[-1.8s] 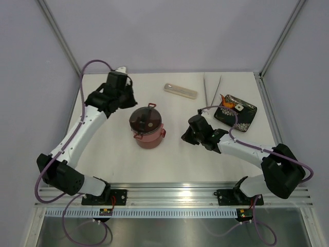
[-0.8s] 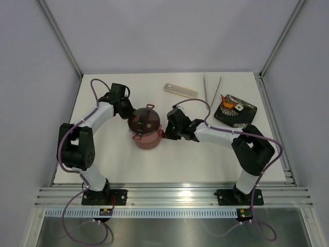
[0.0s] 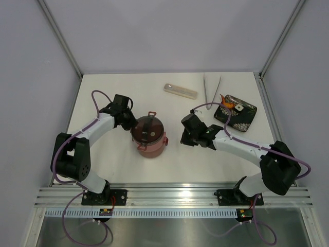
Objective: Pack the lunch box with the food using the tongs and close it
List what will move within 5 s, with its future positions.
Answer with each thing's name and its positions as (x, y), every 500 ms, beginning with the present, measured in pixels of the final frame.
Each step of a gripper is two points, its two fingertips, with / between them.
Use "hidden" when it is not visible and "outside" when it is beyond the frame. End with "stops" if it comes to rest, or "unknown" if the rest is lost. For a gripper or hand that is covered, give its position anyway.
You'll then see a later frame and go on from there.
pink round lunch box: (149, 137) (145, 141) (144, 141) (144, 141) (144, 141) (137, 142) stops
smoky transparent lid with red latches: (148, 130) (142, 134) (142, 134) (142, 134) (142, 134) (135, 135) stops
robot's left gripper: (138, 126)/(138, 126) (138, 126)/(138, 126) (127, 124)/(127, 124) (119, 134)/(119, 134) (122, 136)/(122, 136) (123, 134)/(123, 134) (127, 135)/(127, 135) (122, 131)/(122, 131) (111, 122)/(111, 122) (113, 125)/(113, 125) (120, 129)/(120, 129)
robot's right gripper: (182, 141)/(182, 141) (165, 139)/(165, 139) (178, 146)/(178, 146) (171, 149)/(171, 149) (172, 148)/(172, 148) (155, 139)/(155, 139) (167, 141)/(167, 141) (170, 136)/(170, 136) (152, 132)/(156, 131) (136, 137)/(146, 133) (135, 137)/(146, 132)

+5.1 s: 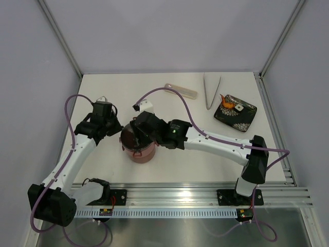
pink round lunch box: (139, 143) (147, 137) stops
smoky transparent lid with red latches: (137, 136) (146, 130) stops
robot's left gripper: (122, 128)/(122, 128) (129, 128)/(129, 128) (123, 119)/(127, 117) (135, 123)/(147, 121) (146, 126)/(151, 125) (146, 125)/(151, 125) (138, 121)/(154, 119) (106, 121)/(120, 113) (115, 130)/(128, 123) (118, 132)/(128, 125) (114, 137)/(121, 133)
robot's right gripper: (136, 137)/(146, 132) (149, 132)/(159, 128) (151, 133)/(164, 129) (173, 126)/(185, 125) (165, 139)/(179, 135) (158, 142)/(172, 137) (152, 133)/(166, 128) (140, 130)/(154, 124) (146, 129)/(150, 126) stops

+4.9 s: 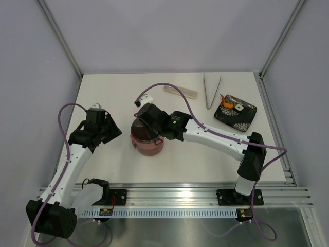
robot's right gripper: (148, 129)/(152, 126) (148, 129)/(152, 125) (150, 131)/(152, 127) (155, 130)/(155, 125) (154, 132)/(153, 127) (154, 128)/(152, 124) stops

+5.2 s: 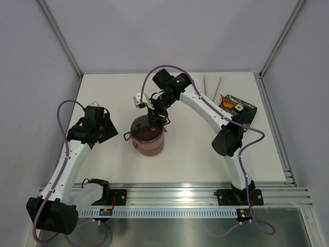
robot's left gripper: (109, 136)/(116, 132) (109, 136)/(116, 132) (106, 131)/(113, 128) (125, 116)/(128, 115) (131, 116)/(133, 115) (130, 116)/(133, 115) (115, 113)/(119, 112) (115, 127)/(119, 125) (121, 129)/(124, 128) (124, 129)/(127, 127) (127, 129)/(130, 128)
robot's right gripper: (152, 127)/(149, 120) (153, 127)/(149, 119) (150, 121)/(150, 116) (155, 114)/(155, 114) (152, 117)/(152, 117) (153, 114)/(156, 114) (148, 127)/(156, 122) (149, 128)/(157, 123) (152, 124)/(160, 120) (152, 124)/(159, 120) (149, 121)/(157, 117)

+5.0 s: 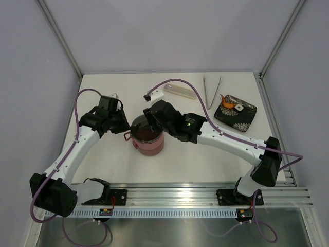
robot's left gripper: (127, 129)/(130, 128) (123, 128)/(127, 127) (121, 128)/(125, 127) (120, 133)/(124, 132) (122, 137)/(125, 136) (117, 133)/(117, 133) (126, 140)/(126, 140) (130, 139)/(130, 139) (131, 140)/(131, 140) (123, 143)/(123, 143) (125, 127)/(125, 127)
robot's right gripper: (150, 122)/(158, 117) (142, 119)/(150, 114) (144, 122)/(152, 118) (147, 119)/(155, 114) (148, 119)/(157, 114) (166, 109)/(166, 109) (165, 112)/(165, 112) (163, 115)/(163, 115) (163, 116)/(163, 116) (165, 113)/(165, 113) (165, 108)/(165, 108)

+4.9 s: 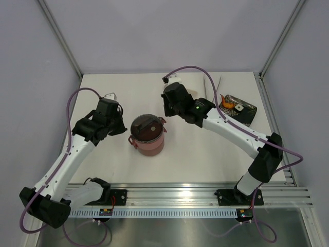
robot's left gripper: (124, 128)/(124, 128) (130, 125)/(130, 125) (130, 129)/(130, 129) (125, 131)/(125, 131) (117, 137)/(117, 137) (121, 131)/(121, 131) (122, 130)/(122, 130) (122, 133)/(122, 133) (119, 132)/(119, 132) (128, 135)/(128, 135) (123, 128)/(123, 128)
robot's right gripper: (166, 108)/(166, 108) (155, 121)/(155, 121) (153, 127)/(153, 127) (153, 127)/(153, 127) (152, 129)/(152, 129) (143, 133)/(143, 133) (139, 133)/(139, 133) (138, 132)/(138, 132) (137, 131)/(137, 131) (137, 130)/(137, 130) (142, 131)/(142, 131)

